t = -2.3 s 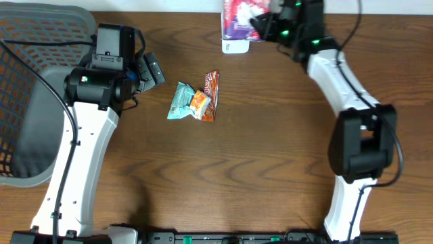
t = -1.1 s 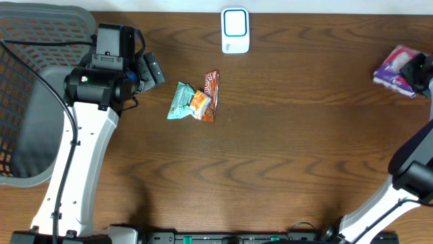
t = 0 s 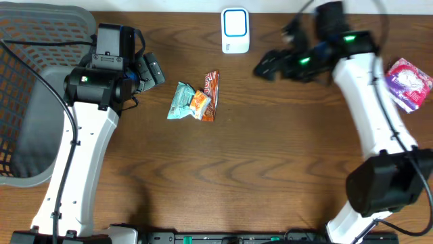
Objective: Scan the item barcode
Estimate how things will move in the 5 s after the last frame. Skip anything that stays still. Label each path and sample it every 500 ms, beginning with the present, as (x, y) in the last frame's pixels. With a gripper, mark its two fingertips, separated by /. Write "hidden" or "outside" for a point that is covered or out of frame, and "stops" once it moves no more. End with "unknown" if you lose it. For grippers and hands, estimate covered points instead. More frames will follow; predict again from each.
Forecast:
red-brown candy bar: (211, 96) (211, 96) (211, 96) (211, 97) (216, 97) (236, 98) (251, 100) (255, 103) (253, 93) (246, 66) (238, 43)
small orange packet: (200, 104) (200, 104) (200, 104) (198, 109) (198, 113) stops
robot's right gripper: (252, 74)/(279, 75) (226, 92)/(252, 90) (205, 90)/(227, 91) (206, 89)/(224, 91) (216, 102)/(228, 102) (245, 90)/(261, 84) (244, 100)/(259, 94) (240, 87)/(258, 79) (247, 102)/(261, 96) (248, 74)/(248, 74) (237, 32)/(237, 32)

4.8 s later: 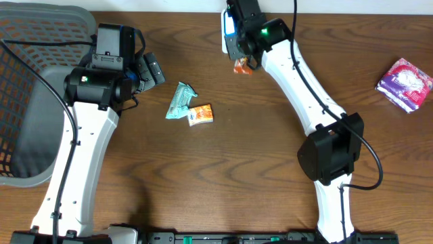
red-brown candy bar: (242, 51) (233, 33) (260, 36) (308, 50) (356, 63) (375, 68) stops
small orange packet: (200, 115) (200, 115) (200, 115) (200, 115) (200, 115) (200, 115) (200, 115) (201, 114) (209, 106) (219, 95) (220, 94)
robot's right gripper: (240, 41)/(240, 41) (232, 17)/(232, 17) (254, 27)/(254, 27) (356, 54)/(357, 54) (336, 63)/(352, 65) (233, 80)/(245, 82) (200, 105)/(216, 111) (187, 127)/(206, 139) (201, 104)/(213, 114) (212, 109)/(228, 116) (223, 103)/(244, 105)

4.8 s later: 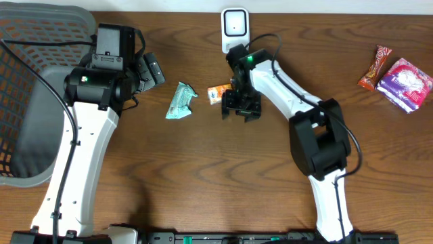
small orange packet: (220, 94) (220, 94) (220, 94) (220, 94) (220, 94) (221, 97) (220, 83) hidden hidden hidden hidden
robot's right gripper: (224, 118)/(243, 120) (228, 87)/(245, 94) (212, 97)/(226, 107) (220, 91)/(232, 102) (217, 92)/(228, 103) (222, 97)/(222, 97) (226, 95)/(226, 95) (237, 57)/(237, 57) (250, 12)/(250, 12) (258, 26)/(258, 26) (348, 57)/(348, 57)

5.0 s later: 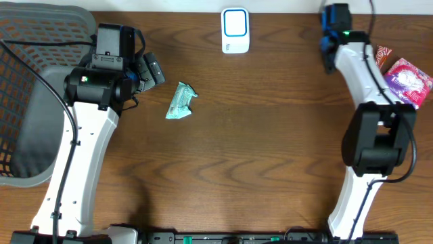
teal snack wrapper: (181, 101) (181, 101) (181, 101) (181, 101) (181, 101) (181, 101) hidden (285, 87) (280, 87) (274, 88) (276, 89)
robot's right gripper: (348, 57)/(348, 57) (339, 70)/(355, 69) (265, 67)/(293, 66) (201, 80)/(229, 78) (171, 92)/(197, 96) (180, 105)/(180, 105) (240, 83)/(240, 83) (261, 86)/(265, 84) (261, 95)/(271, 91) (278, 78)/(293, 81) (273, 92)/(278, 93)

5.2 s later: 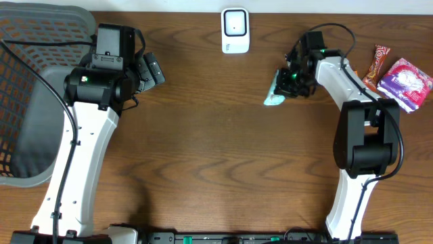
teal snack wrapper: (277, 89) hidden (262, 101) (261, 108) (261, 108) (239, 20) (253, 26) (325, 55) (362, 78) hidden (362, 78)
robot's right gripper: (279, 92)/(279, 92) (288, 87)/(288, 87) (255, 114)/(260, 111) (250, 98)/(269, 90) (261, 108)/(262, 108) (241, 25)/(241, 25) (251, 23)/(251, 23) (352, 60)/(355, 60) (349, 66)/(382, 73) (311, 43)/(354, 51) (276, 99)/(321, 95)

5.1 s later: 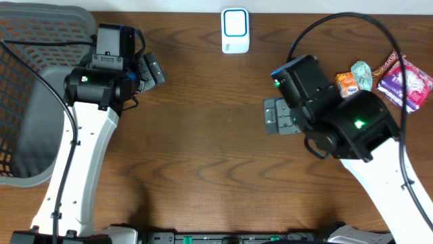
robot's right gripper: (271, 111)/(315, 105) (267, 134)/(309, 127) (272, 137)/(314, 130) (297, 114)/(341, 109) (305, 130)/(344, 124) (303, 136)/(342, 128) (311, 134)/(351, 130) (310, 139)/(348, 137) (315, 138)/(353, 138) stops

